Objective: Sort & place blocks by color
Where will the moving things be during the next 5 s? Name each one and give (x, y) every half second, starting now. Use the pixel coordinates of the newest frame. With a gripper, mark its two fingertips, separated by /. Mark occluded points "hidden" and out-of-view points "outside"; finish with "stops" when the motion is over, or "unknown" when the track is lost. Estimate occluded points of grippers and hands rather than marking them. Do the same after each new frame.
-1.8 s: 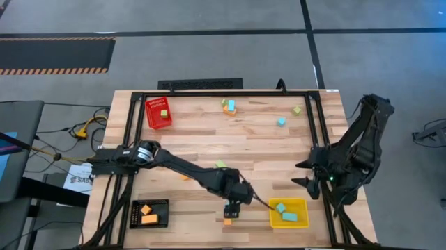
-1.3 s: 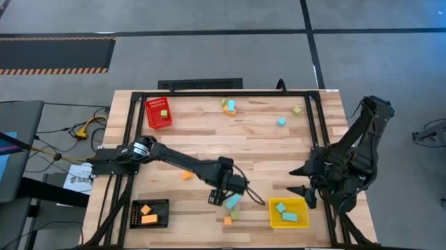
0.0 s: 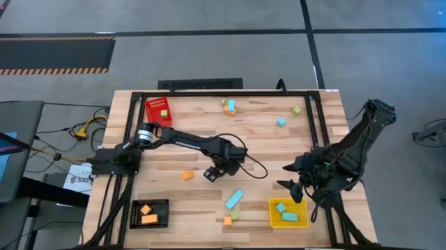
robot's left gripper: (226, 164)/(219, 173) (223, 165)/(221, 169) (214, 121)/(216, 125) (164, 103)/(168, 104) (153, 106)/(157, 106) (149, 104)/(158, 104) (155, 103)/(168, 104) (197, 98)/(207, 100) (223, 99)/(232, 101) (226, 102)/(234, 104) (227, 106)/(235, 108)

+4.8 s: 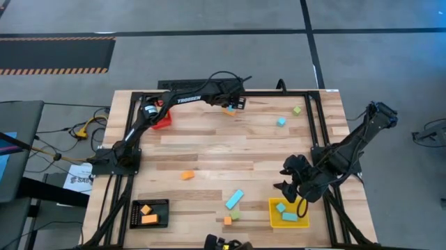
blue rectangular block: (231, 106) hidden hidden hidden (254, 135) (268, 170) (283, 205) (281, 211) (279, 215) stops
robot's left gripper: (225, 102)/(234, 103) (224, 107)/(232, 109) (224, 107)/(230, 109) (225, 107)/(228, 109) (246, 135)/(247, 139) (266, 203)/(265, 208) (278, 203)/(279, 208) (281, 207)/(279, 217) (259, 191)/(256, 202) (211, 174)/(208, 184) (206, 172)/(204, 181)
robot's right gripper: (273, 185)/(280, 172) (272, 185)/(279, 172) (272, 185)/(278, 173) (272, 185)/(278, 173) (276, 192)/(281, 178) (285, 202)/(288, 187) (289, 202)/(289, 185) (283, 194)/(284, 177) (279, 190)/(282, 174) (272, 184)/(276, 170) (253, 183)/(255, 166)

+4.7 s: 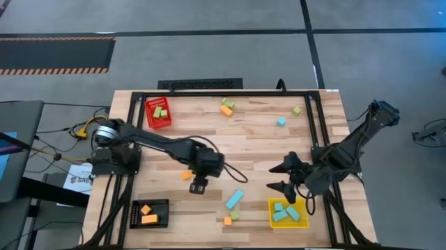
green cube: (235, 215) (235, 215) (235, 215) (235, 215) (235, 215) (235, 215) (235, 215) hidden hidden hidden (242, 167)
robot's left gripper: (209, 174)/(206, 183) (206, 169)/(204, 179) (208, 161)/(206, 170) (212, 160)/(210, 170) (216, 161)/(214, 170) (217, 150)/(215, 161) (217, 153)/(215, 163) (216, 154)/(214, 164) (215, 154)/(213, 164) (210, 156)/(209, 165) (224, 170)/(225, 168)
robot's right gripper: (266, 185)/(269, 170) (242, 191)/(244, 174) (234, 199)/(235, 182) (235, 203)/(235, 186) (238, 207)/(235, 190) (233, 211)/(231, 193) (231, 218)/(228, 201) (234, 226)/(230, 210) (233, 222)/(231, 210) (241, 194)/(240, 189) (240, 171)/(240, 166)

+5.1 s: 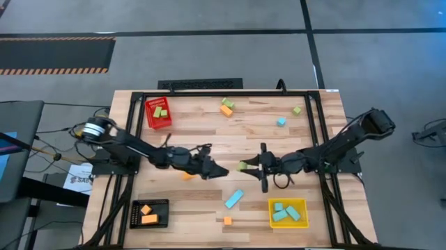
green cube: (242, 166) (245, 163) (245, 160) (245, 159) (246, 158) hidden hidden (159, 117) stops
robot's left gripper: (228, 173)/(229, 171) (248, 168)/(246, 164) (251, 160)/(248, 158) (250, 160)/(249, 159) (246, 156)/(247, 157) (191, 117)/(194, 118) (161, 107)/(165, 107) (150, 115)/(162, 117) (154, 113)/(169, 116) (182, 119)/(195, 128) (212, 148)/(220, 161)
robot's right gripper: (241, 169)/(241, 164) (244, 164)/(243, 159) (244, 163)/(244, 158) (244, 165)/(244, 159) (248, 170)/(248, 152) (255, 167)/(260, 154) (250, 177)/(254, 166) (252, 181)/(255, 170) (252, 182)/(255, 170) (251, 180)/(255, 168) (258, 151)/(268, 145)

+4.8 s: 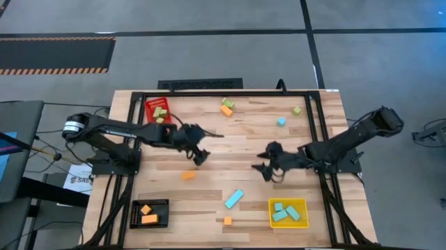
green cube: (297, 110) hidden (297, 110) (297, 110) (291, 112) (283, 113) (282, 112) (281, 114) (278, 116) (277, 115) hidden
robot's left gripper: (202, 139)/(210, 152) (216, 146)/(224, 159) (215, 137)/(226, 145) (217, 143)/(225, 154) (210, 133)/(218, 147) (207, 126)/(215, 139) stops
robot's right gripper: (251, 165)/(257, 155) (271, 127)/(284, 122) (287, 110)/(299, 105) (289, 111)/(302, 106) (285, 117)/(298, 112) (278, 112)/(290, 107) (277, 113)/(290, 111) (278, 113)/(289, 112) (273, 119)/(280, 117) (272, 119)/(279, 116) (267, 117)/(276, 113)

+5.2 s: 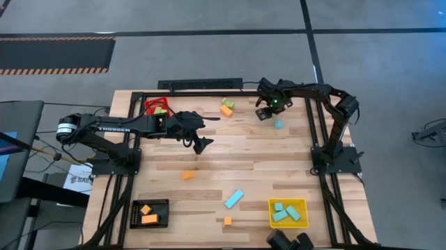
green cube: hidden hidden (220, 124) (211, 126) (210, 122) (205, 122) (190, 124) hidden hidden (157, 112) hidden
robot's left gripper: (205, 126)/(213, 140) (201, 119)/(209, 133) (211, 119)/(217, 137) (211, 112)/(219, 129) (214, 119)/(216, 123) (206, 119)/(208, 123) (188, 126)/(191, 129) (172, 114)/(175, 116) (156, 109)/(160, 109) (149, 109)/(160, 110) (183, 100)/(194, 108)
robot's right gripper: (267, 117)/(274, 114) (254, 118)/(257, 116) (218, 126)/(218, 125) (209, 126)/(209, 127) (210, 122)/(210, 123) (212, 109)/(212, 110) (216, 98)/(214, 99) (212, 114)/(209, 115) (215, 123)/(210, 122) (232, 125)/(228, 120) (252, 133)/(259, 125)

